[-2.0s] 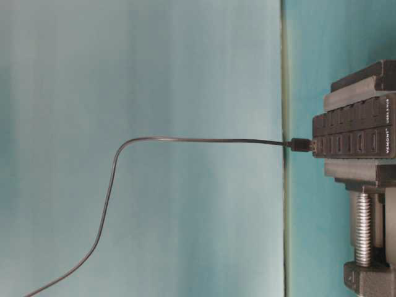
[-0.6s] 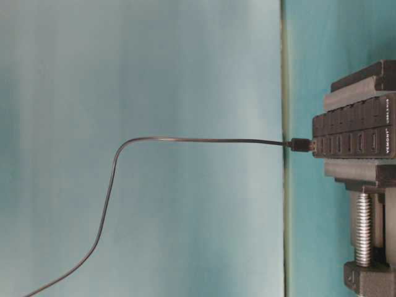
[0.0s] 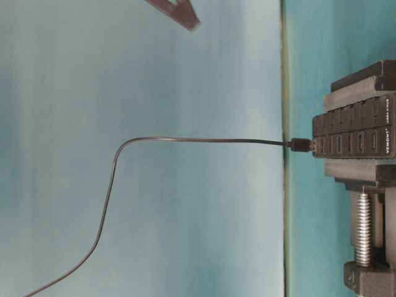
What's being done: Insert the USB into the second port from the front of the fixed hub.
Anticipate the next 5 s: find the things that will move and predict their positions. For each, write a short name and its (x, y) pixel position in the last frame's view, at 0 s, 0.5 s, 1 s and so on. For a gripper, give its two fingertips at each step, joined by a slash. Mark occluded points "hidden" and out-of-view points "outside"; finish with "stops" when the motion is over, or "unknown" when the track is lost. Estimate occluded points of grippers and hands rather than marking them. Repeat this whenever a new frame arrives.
black USB plug with cable: (301, 145) (301, 145) (301, 145) (301, 145) (301, 145) (301, 145) (301, 145) (301, 146) (301, 146) (295, 147) (264, 149)
robot's right gripper: (197, 21)/(197, 21) (228, 61)/(228, 61) (256, 102)/(256, 102) (273, 119)/(273, 119) (281, 122)/(278, 122) (297, 129)/(272, 125) (306, 151)/(281, 143) (300, 155)/(282, 149) (294, 152)/(292, 151) (292, 152)/(290, 151) (251, 156)/(250, 155)

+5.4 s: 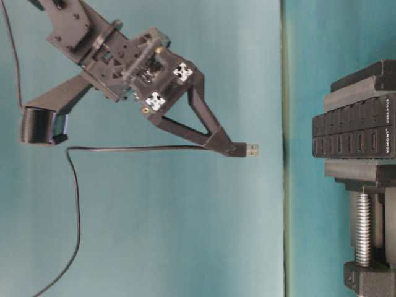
black USB plug with cable: (239, 150) (241, 152) (266, 142) (301, 145) (321, 146) (331, 145) (338, 143) (338, 142) (345, 140) (345, 140) (346, 143)
robot's right gripper: (229, 152)/(228, 151) (228, 153)/(227, 152) (254, 143)/(253, 143) (291, 150)/(289, 149) (314, 150)/(312, 149) (324, 148)/(322, 148) (333, 141)/(330, 141) (338, 134)/(335, 134) (347, 130)/(344, 130) (345, 129)/(342, 129) (347, 131)/(344, 131)

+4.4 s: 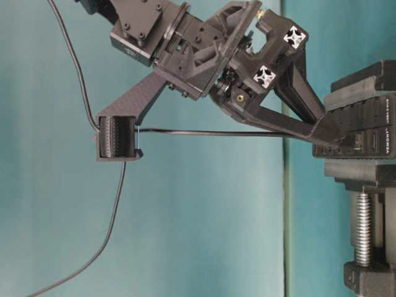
robot's right gripper: (345, 129)/(342, 129) (345, 130)/(342, 131) (358, 133)/(355, 133) (361, 133)/(358, 133) (363, 133)/(358, 133) (392, 132)/(343, 136) (373, 129)/(329, 133) (314, 116)/(282, 123) (286, 86)/(260, 99) (279, 73)/(254, 89) (279, 75)/(255, 91)

